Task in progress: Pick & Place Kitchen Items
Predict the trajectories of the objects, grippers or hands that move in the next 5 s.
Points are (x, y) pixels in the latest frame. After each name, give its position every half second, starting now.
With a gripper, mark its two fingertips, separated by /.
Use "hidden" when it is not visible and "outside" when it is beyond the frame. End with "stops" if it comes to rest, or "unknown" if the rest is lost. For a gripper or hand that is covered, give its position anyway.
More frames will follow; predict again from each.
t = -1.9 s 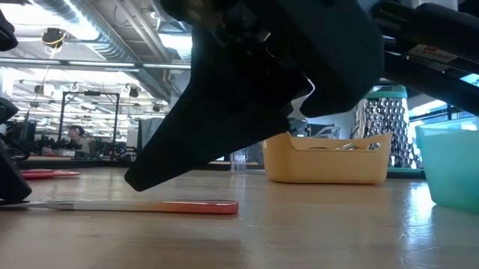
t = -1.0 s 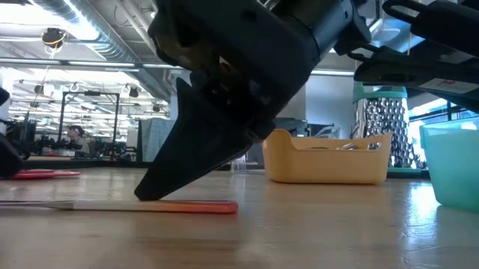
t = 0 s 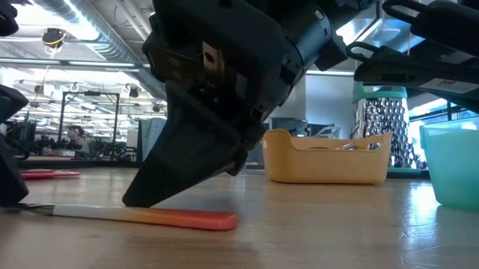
knife with orange and white handle: (109, 214) (111, 217) (112, 216) (112, 212) (112, 207) (112, 206) (112, 204) (112, 201) stops
robot's left gripper: (15, 197)/outside (12, 232)/outside outside (23, 228)/(16, 230) (29, 227)/(25, 228) (31, 226)/(25, 227) outside (77, 161)/(55, 175) (58, 185)/(28, 205) (44, 227)/(30, 238) (26, 240)/(24, 242)
robot's right gripper: (149, 242)/(152, 241) (126, 213)/(129, 213) (126, 161)/(137, 158) (151, 169)/(162, 159) (170, 252)/(179, 222) (165, 237)/(169, 230) (165, 249)/(168, 245) (165, 245)/(167, 245) (164, 246)/(167, 247) (151, 247)/(152, 253) (147, 247)/(145, 248)

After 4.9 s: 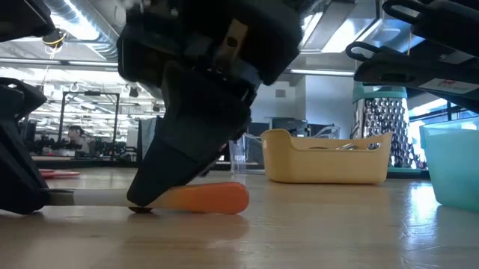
knife with orange and white handle: (111, 198) (113, 196) (119, 187) (131, 169) (189, 108) (250, 71) (287, 124) (292, 146) hidden hidden hidden
robot's left gripper: (27, 240)/(24, 241) (28, 238)/(27, 239) (20, 193)/(13, 195) outside outside outside outside outside outside outside outside
robot's right gripper: (149, 239)/(148, 244) (137, 245)/(141, 233) (133, 239)/(134, 239) (171, 182)/(172, 182) (204, 88)/(204, 89) (258, 68)/(258, 68) (292, 118)/(293, 118) (285, 147)/(285, 147) (294, 162)/(294, 162) (293, 164)/(297, 162) (268, 118)/(275, 118)

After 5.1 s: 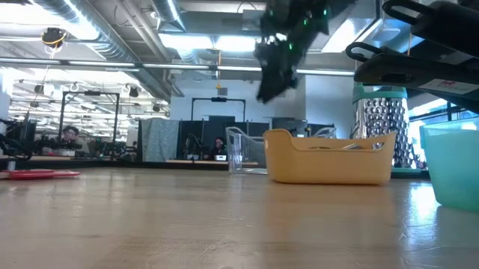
red spatula with wooden handle: (34, 175) (34, 175) (34, 175) (34, 175) (34, 174) (35, 174) (37, 174) (50, 177) (109, 187) (163, 191) (153, 185)
robot's left gripper: outside outside outside outside outside outside outside outside (62, 195)/(62, 195) (71, 180)/(71, 180) (109, 123)/(109, 123)
robot's right gripper: (259, 103)/(265, 106) (242, 64)/(242, 75) (255, 39)/(247, 57) (256, 36)/(247, 53) (248, 39)/(239, 55) (247, 40)/(239, 57) (248, 45)/(241, 62) (246, 96)/(239, 108) (223, 65)/(220, 85) (228, 94)/(225, 112) (227, 93)/(224, 111)

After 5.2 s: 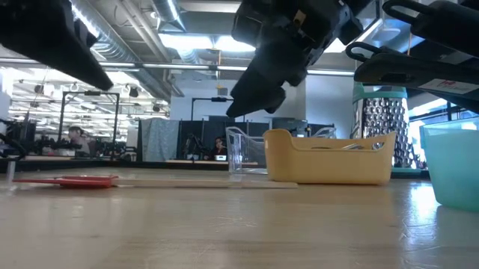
red spatula with wooden handle: (150, 183) (150, 183) (150, 183) (149, 182) (159, 179) (163, 177) (166, 175) (155, 167) (144, 160) (141, 135) (138, 107)
robot's left gripper: (111, 89)/(110, 89) (104, 72)/(102, 71) (108, 71)/(101, 63) (119, 54)/(112, 43) (121, 47)/(114, 36) (149, 123)/(142, 130) (162, 146)/(150, 156) (159, 181)/(152, 194) (141, 184)/(140, 186) (127, 163)/(126, 163) (134, 124)/(133, 124)
robot's right gripper: (229, 94)/(225, 112) (218, 139)/(213, 140) (218, 192)/(218, 186) (214, 201)/(215, 197) (215, 201)/(216, 201) (219, 197)/(220, 201) (228, 191)/(228, 199) (224, 183)/(225, 192) (208, 166)/(206, 178) (198, 147)/(193, 152) (207, 153)/(207, 154)

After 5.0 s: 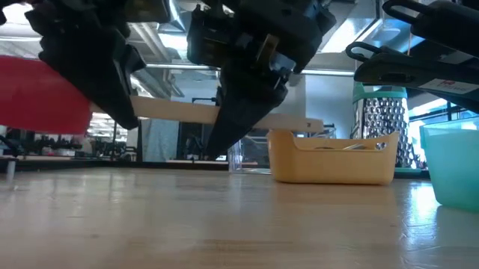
red spatula with wooden handle: (138, 107) (134, 67) hidden hidden hidden hidden hidden hidden hidden hidden hidden
robot's left gripper: (134, 124)/(133, 124) (124, 6)/outside outside outside outside outside outside outside outside outside outside
robot's right gripper: (207, 153)/(207, 154) (192, 129)/(192, 129) (183, 23)/(183, 24) outside outside outside outside outside outside outside outside

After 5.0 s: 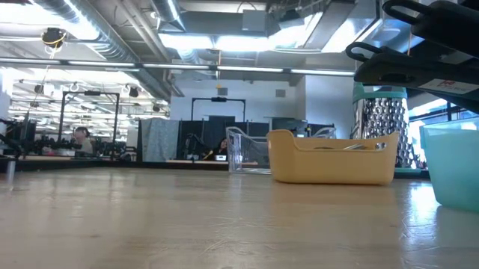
red spatula with wooden handle: hidden hidden hidden hidden (244, 12) (242, 22) (249, 30) (249, 30) (245, 28) hidden hidden

